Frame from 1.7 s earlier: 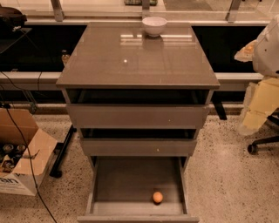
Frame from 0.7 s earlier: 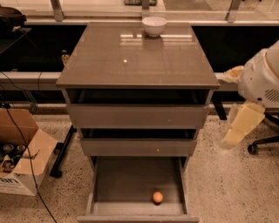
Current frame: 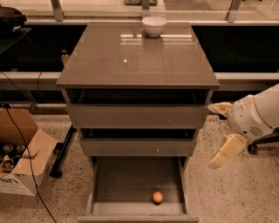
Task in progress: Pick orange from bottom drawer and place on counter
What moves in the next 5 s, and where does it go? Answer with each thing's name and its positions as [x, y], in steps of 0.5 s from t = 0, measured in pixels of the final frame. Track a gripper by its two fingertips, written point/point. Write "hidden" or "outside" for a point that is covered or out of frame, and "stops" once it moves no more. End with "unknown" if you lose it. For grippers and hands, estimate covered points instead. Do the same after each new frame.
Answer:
white gripper with yellow fingers: [211, 166]/[208, 107] [208, 168]/[204, 110] [195, 177]/[195, 125] [179, 189]/[184, 144] [172, 194]/[179, 153] [168, 197]/[175, 158] [162, 197]/[171, 162] [153, 198]/[166, 164] [151, 198]/[164, 167] [150, 200]/[165, 172] [149, 202]/[166, 178]

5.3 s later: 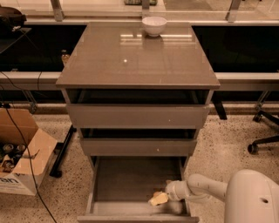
orange: [158, 197] [158, 197] [157, 198] [156, 200] [155, 203] [155, 202] [156, 196] [155, 197] [155, 197] [155, 194] [156, 190]
white gripper with yellow fingers: [150, 203]/[167, 181] [149, 203]/[167, 184] [146, 203]/[160, 188] [146, 202]/[155, 193] [147, 201]/[154, 195] [149, 198]/[153, 194] [149, 192]/[153, 186] [148, 192]/[152, 186] [148, 192]/[152, 186] [149, 188]/[152, 183] [149, 185]/[152, 179]

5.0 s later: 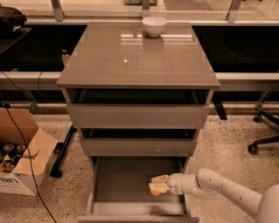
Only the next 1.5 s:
orange: [156, 190] [157, 182] [161, 177] [167, 198]
white gripper with yellow fingers: [149, 185]/[152, 179] [150, 175]/[152, 170] [154, 161]/[154, 159] [164, 144]/[164, 142]

